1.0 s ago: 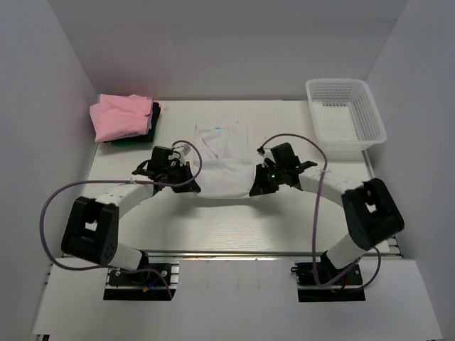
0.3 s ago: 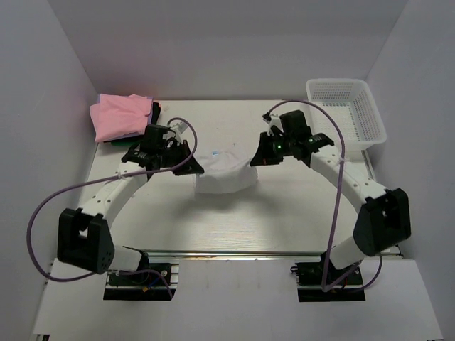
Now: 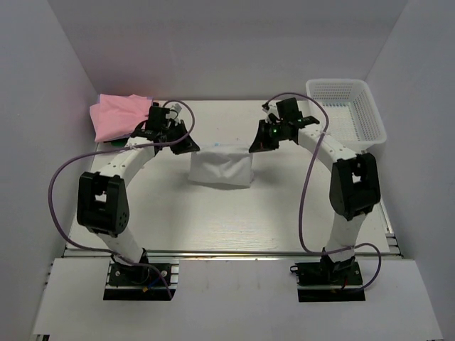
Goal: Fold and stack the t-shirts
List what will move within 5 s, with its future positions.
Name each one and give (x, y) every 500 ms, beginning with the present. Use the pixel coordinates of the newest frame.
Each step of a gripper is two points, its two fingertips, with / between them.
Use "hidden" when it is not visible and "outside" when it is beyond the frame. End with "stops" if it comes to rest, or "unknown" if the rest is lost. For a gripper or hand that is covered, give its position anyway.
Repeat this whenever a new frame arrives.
white t-shirt: (221, 166) (219, 151) (219, 151) (219, 151) (219, 151) (204, 138) (169, 103) (143, 96) (129, 105) (125, 108) (125, 108)
robot's left gripper: (198, 148)/(198, 148) (188, 135)/(202, 126) (185, 133)/(201, 127) (188, 150)/(205, 146) (200, 149)/(200, 149) (191, 132)/(191, 132) (161, 85)/(161, 85) (128, 77)/(128, 77) (100, 91)/(111, 93) (96, 97)/(119, 96) (166, 146)/(187, 146)
robot's right gripper: (250, 151)/(250, 151) (236, 125)/(248, 127) (244, 125)/(259, 124) (268, 130)/(287, 130) (283, 136)/(302, 139) (282, 145)/(301, 148) (281, 145)/(299, 147) (280, 145)/(298, 148) (278, 147)/(296, 150) (278, 147)/(295, 150) (278, 163)/(295, 166)

